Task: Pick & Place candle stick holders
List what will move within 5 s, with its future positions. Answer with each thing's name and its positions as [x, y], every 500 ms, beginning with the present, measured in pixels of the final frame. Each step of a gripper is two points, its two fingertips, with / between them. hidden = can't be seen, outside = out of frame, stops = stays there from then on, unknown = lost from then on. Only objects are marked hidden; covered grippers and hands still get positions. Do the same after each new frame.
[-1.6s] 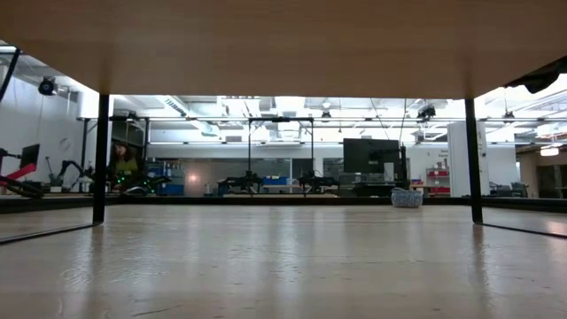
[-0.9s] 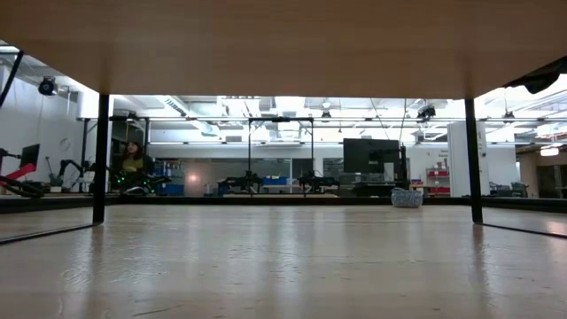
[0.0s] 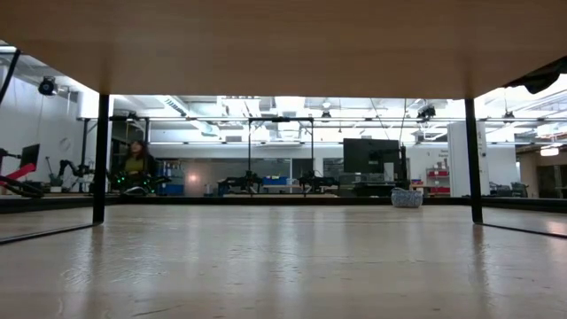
textured glass candle holder: [407, 198] [407, 198] [407, 198] [407, 198] [407, 198] [407, 198] [407, 198] [407, 198] [409, 195] [409, 183] [397, 136]
right gripper: outside outside outside outside [419, 121]/[424, 123] [423, 149]/[429, 152] [411, 178]/[423, 178] [411, 191]/[418, 191] [416, 190]/[419, 191] [417, 177]/[420, 178] [407, 130]/[410, 132]

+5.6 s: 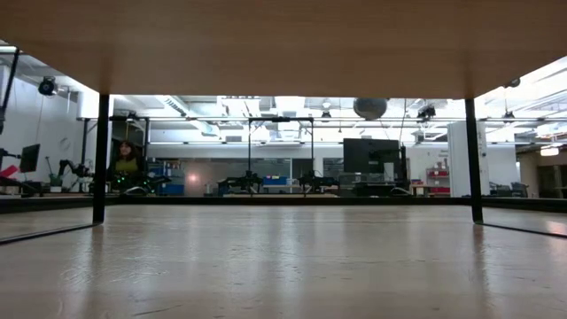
textured glass candle holder: [369, 106] [356, 113] [353, 103] [349, 94] [346, 86] [344, 85] [344, 85] hidden hidden hidden [337, 88]
right gripper: [378, 99]/[383, 101] [364, 104]/[369, 105] [361, 94]/[365, 96] [358, 85]/[362, 87] [355, 78]/[359, 79] [353, 76]/[357, 78] [352, 76]/[357, 78] [351, 74]/[356, 76] [350, 72]/[355, 74] [348, 75]/[353, 76] [346, 78]/[350, 80]

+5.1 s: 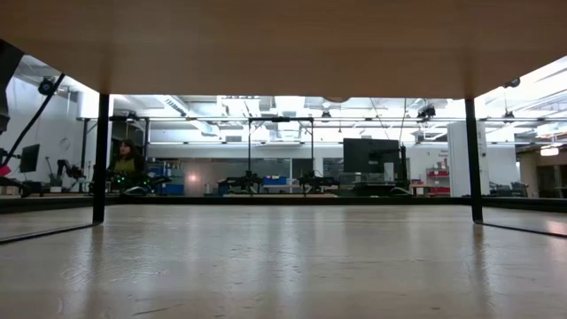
textured glass candle holder: [337, 88] [331, 98] [332, 105] [336, 105] [332, 102] [329, 99] [323, 99] [321, 98] stops
right gripper: [346, 79]/[350, 81] [341, 89]/[345, 91] [342, 96]/[346, 98] [346, 96]/[350, 98] [342, 93]/[346, 95] [338, 90]/[343, 92] [333, 90]/[337, 92] [331, 90]/[335, 91] stops

